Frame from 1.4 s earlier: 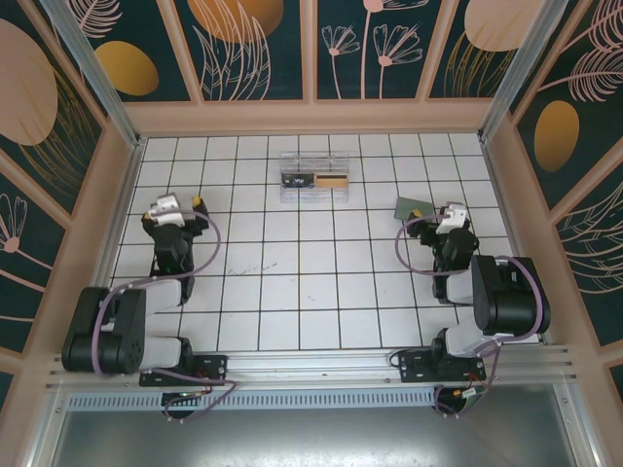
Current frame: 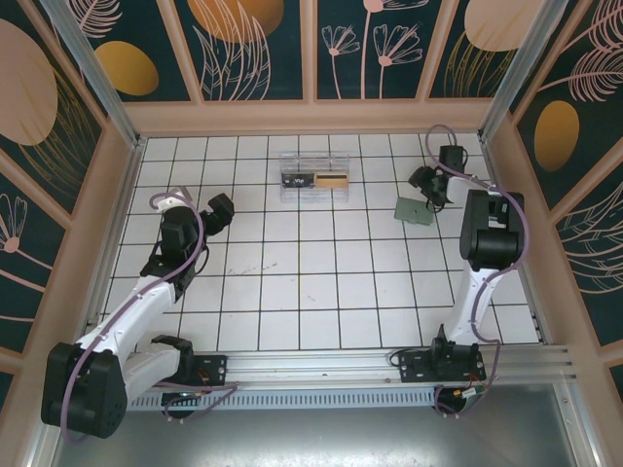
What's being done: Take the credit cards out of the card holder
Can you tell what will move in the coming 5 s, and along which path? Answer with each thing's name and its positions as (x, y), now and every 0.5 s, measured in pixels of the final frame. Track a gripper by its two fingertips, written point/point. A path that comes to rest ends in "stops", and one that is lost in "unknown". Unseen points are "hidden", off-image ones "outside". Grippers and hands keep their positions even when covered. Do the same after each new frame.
green card holder: (415, 211) (387, 222) (333, 268) (327, 285) (327, 289) (325, 286) (323, 283) stops
robot's left gripper: (196, 214)/(223, 198) (197, 213)/(223, 197) (197, 213)/(223, 198) (201, 214)/(227, 199) (201, 214)/(227, 199) (201, 215)/(228, 200) (209, 219)/(235, 205) (236, 247)/(260, 235) (237, 253)/(260, 241) (240, 256)/(263, 243) (275, 263)/(282, 260)
robot's right gripper: (416, 181)/(430, 192) (379, 202)/(392, 208) (309, 246)/(325, 246) (300, 288)/(328, 285) (295, 301)/(325, 297) (308, 310)/(339, 309) (313, 265)/(341, 267) (313, 272)/(334, 268) (319, 273)/(336, 268) (327, 272)/(329, 272) (327, 272)/(328, 272)

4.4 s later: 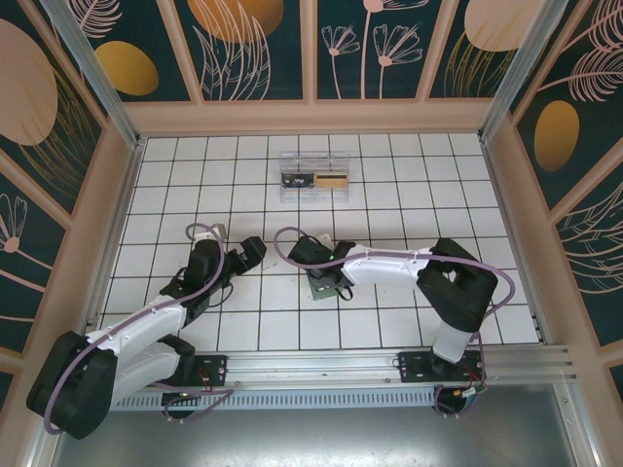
green card holder: (321, 279) (321, 280) (325, 282) (329, 281) (347, 276) (339, 279) (334, 281) (342, 277) (342, 277) (340, 278) (331, 280)
robot's left gripper: (238, 255)/(261, 242) (266, 262)/(279, 256) (311, 273)/(312, 273) (320, 277)/(321, 277) (319, 281)/(319, 281) (312, 271)/(314, 270) (327, 274)/(328, 273) (334, 271)/(334, 271) (334, 271)/(335, 270) (334, 270)/(335, 270) (310, 264)/(317, 259)
robot's right gripper: (325, 273)/(330, 271) (327, 272)/(327, 272) (327, 274)/(327, 274) (331, 272)/(331, 272) (352, 266)/(353, 266) (343, 272)/(343, 272) (337, 274)/(337, 274) (346, 270)/(346, 270) (365, 267)/(366, 267) (339, 275)/(352, 273) (333, 274)/(346, 270)

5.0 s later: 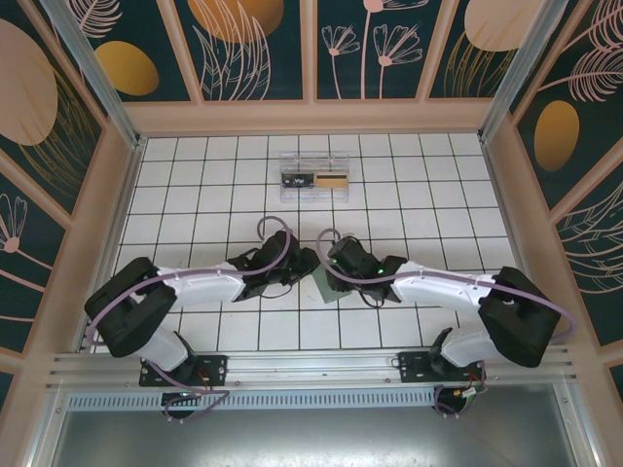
robot's left gripper: (311, 264)/(317, 260) (296, 264)/(304, 259) (296, 265)/(304, 260) (321, 272)/(322, 272) (325, 271)/(325, 271) (331, 271)/(331, 270) (332, 270)/(332, 270) (296, 239)/(323, 227) (261, 244)/(289, 232) (276, 253)/(302, 245) (286, 259)/(309, 253)
robot's right gripper: (333, 274)/(346, 270) (329, 277)/(342, 273) (335, 273)/(335, 273) (333, 273)/(334, 273) (338, 272)/(338, 272) (348, 269)/(348, 269) (367, 269)/(367, 269) (338, 257)/(338, 257) (322, 250)/(322, 250) (370, 259)/(371, 259) (366, 255)/(384, 258)

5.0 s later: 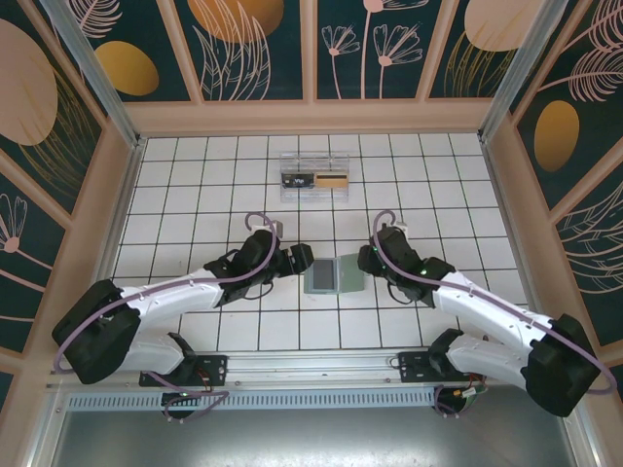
robot's left gripper: (287, 259)/(309, 253) (291, 261)/(310, 255) (305, 267)/(317, 262) (313, 271)/(328, 266) (311, 269)/(328, 265) (310, 272)/(328, 268) (321, 272)/(340, 269) (334, 266)/(352, 263) (333, 266)/(351, 264) (307, 265)/(314, 263) (311, 272)/(316, 271)
robot's right gripper: (366, 254)/(383, 257) (339, 257)/(356, 257) (363, 273)/(373, 274) (360, 274)/(370, 275) (360, 276)/(370, 277) (360, 276)/(370, 277) (361, 276)/(371, 277) (360, 276)/(370, 277) (364, 273)/(377, 274) (360, 267)/(377, 270) (350, 271)/(364, 273)

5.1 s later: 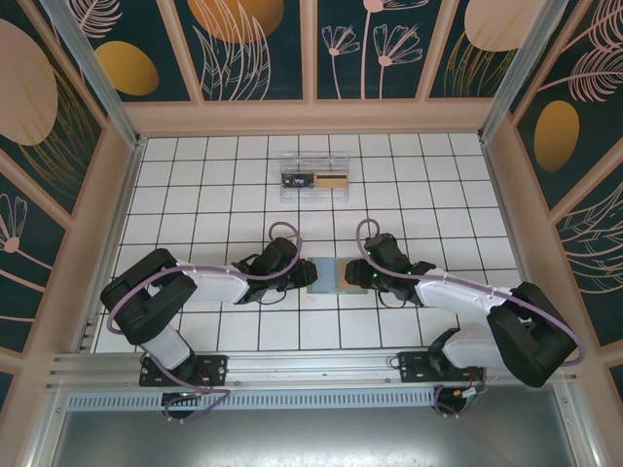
robot's right gripper: (350, 272)/(364, 274) (345, 272)/(360, 274) (342, 272)/(356, 274) (345, 269)/(361, 271) (342, 274)/(358, 275) (333, 269)/(349, 270) (336, 267)/(353, 268) (337, 272)/(354, 272) stops

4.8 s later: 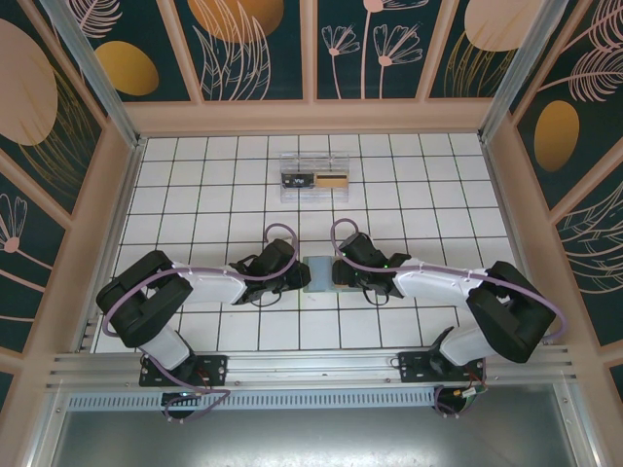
gold credit card: (344, 272) (344, 272) (337, 272) (329, 273) (326, 273) (327, 273) (329, 273) (331, 273) (336, 273) stops
robot's left gripper: (303, 276)/(308, 275) (303, 276)/(308, 275) (304, 276)/(309, 275) (292, 270)/(298, 269) (305, 270)/(310, 269) (311, 274)/(314, 273) (312, 273)/(315, 273) (315, 270)/(318, 270) (322, 272)/(324, 271) stops
robot's right gripper: (339, 272)/(357, 272) (338, 273)/(355, 274) (323, 270)/(340, 270) (311, 269)/(327, 269) (336, 267)/(343, 268) (334, 274)/(340, 275) (334, 274)/(340, 275) (334, 272)/(342, 274) stops

